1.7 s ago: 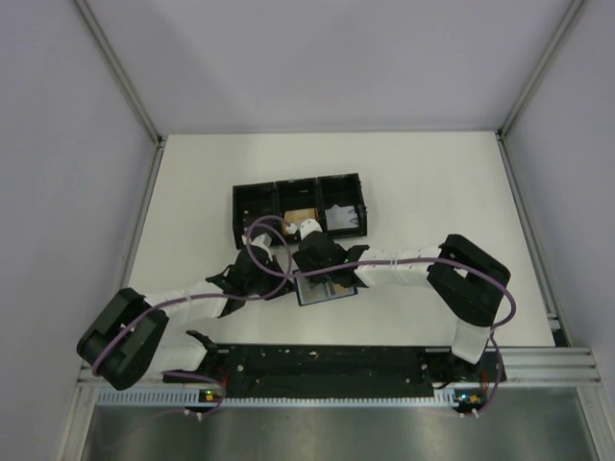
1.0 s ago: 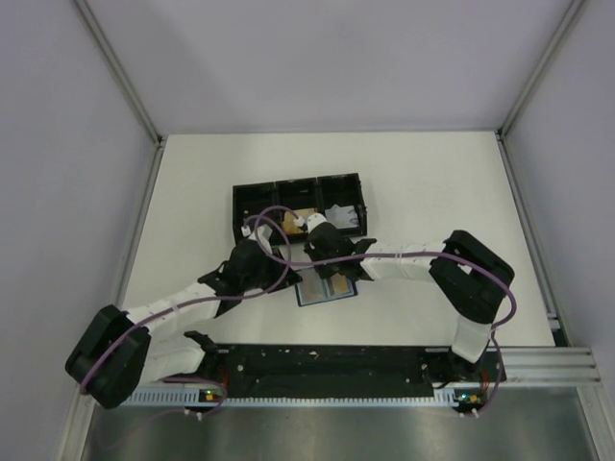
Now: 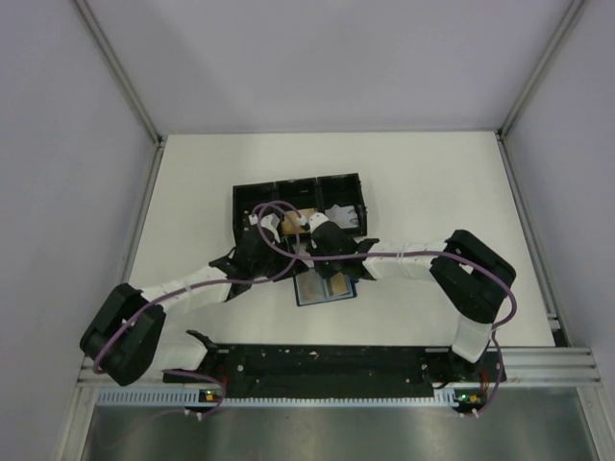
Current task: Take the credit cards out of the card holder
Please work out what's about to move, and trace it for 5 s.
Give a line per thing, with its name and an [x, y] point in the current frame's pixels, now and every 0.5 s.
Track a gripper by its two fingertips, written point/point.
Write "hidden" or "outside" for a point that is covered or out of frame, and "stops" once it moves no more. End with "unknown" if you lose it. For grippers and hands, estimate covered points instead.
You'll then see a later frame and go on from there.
blue card holder: [326, 287] [326, 287] [326, 287] [332, 289] [334, 289] [334, 289] [334, 289] [335, 290] [336, 291] stops
gold credit card: [338, 284] [338, 284] [338, 284] [346, 290] [349, 291] [349, 291] stops
robot's left gripper: [298, 270]/[307, 268] [301, 275]/[310, 273] [306, 276]/[315, 273] [314, 277]/[319, 275] [318, 281]/[324, 279] [315, 273]/[326, 271] [318, 277]/[331, 277] [329, 282]/[342, 281] [333, 284]/[344, 282] [319, 281]/[333, 280] [314, 286]/[329, 285]
robot's right gripper: [317, 269]/[319, 268] [317, 269]/[318, 268] [317, 269]/[319, 268] [324, 273]/[332, 269] [337, 264]/[349, 259] [347, 275]/[349, 274] [347, 276]/[347, 276] [341, 277]/[341, 277] stops

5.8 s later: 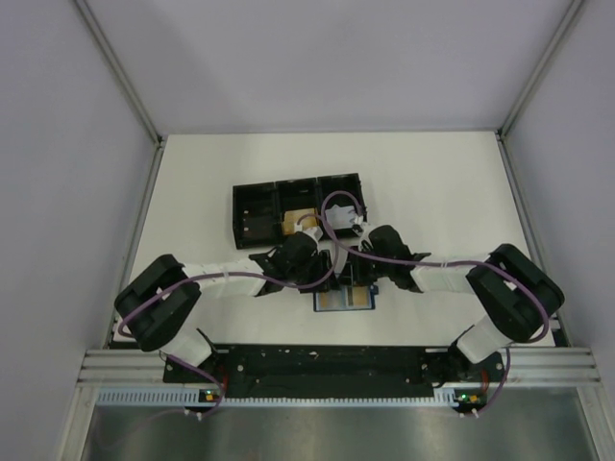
gold credit card: [358, 293] [358, 293] [362, 290] [363, 290] [348, 292] [336, 294] [336, 294] [336, 294] [337, 294] [334, 295] [329, 298]
robot's left gripper: [326, 289]/[340, 288] [330, 289]/[343, 287] [337, 289]/[350, 287] [353, 284]/[365, 282] [366, 286]/[377, 285] [374, 274]/[385, 274] [329, 273]/[340, 273] [320, 289]/[325, 289] [321, 292]/[322, 292] [318, 294]/[318, 294] [308, 291]/[312, 291]
robot's right gripper: [336, 282]/[339, 282] [338, 283]/[340, 282] [357, 258]/[362, 257] [369, 257]/[375, 256] [374, 256]/[380, 255] [378, 256]/[384, 255] [360, 266]/[366, 264] [342, 276]/[348, 276] [344, 284]/[349, 284] [338, 288]/[341, 288] [333, 289]/[335, 289]

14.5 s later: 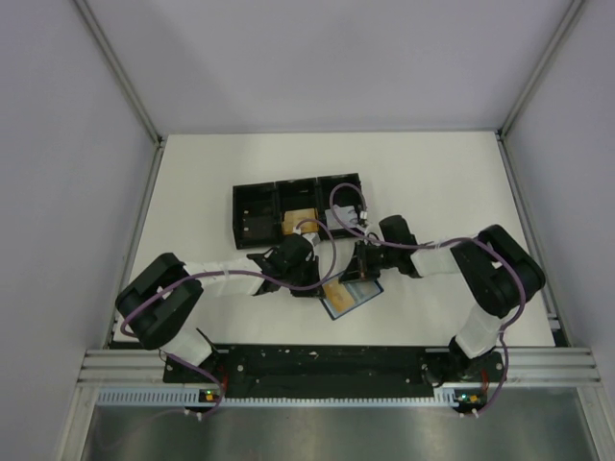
robot's left gripper: [324, 296]/[324, 296] [324, 296]/[324, 296] [327, 289]/[330, 289] [334, 288]/[335, 288] stops
robot's right gripper: [339, 281]/[339, 281] [345, 276]/[345, 276] [345, 275]/[345, 275] [345, 275]/[345, 275] [345, 275]/[345, 275] [345, 274]/[345, 274] [346, 270]/[347, 270] [344, 273]/[346, 274] [344, 276]/[344, 276] [347, 274]/[348, 275] [347, 276]/[349, 277]

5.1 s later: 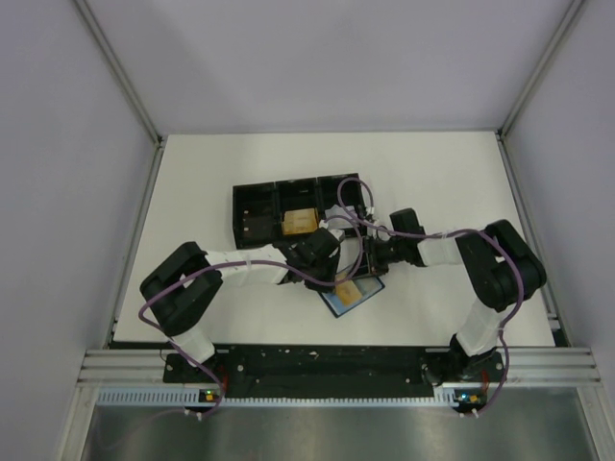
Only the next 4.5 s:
robot's right gripper: [348, 277]/[349, 277] [351, 277]/[351, 277] [354, 273]/[355, 273] [347, 274]/[349, 274] [345, 275]/[347, 275] [350, 272]/[350, 272] [354, 272]/[356, 272] [355, 287]/[358, 287] [355, 289]/[355, 289] [361, 285]/[361, 285]

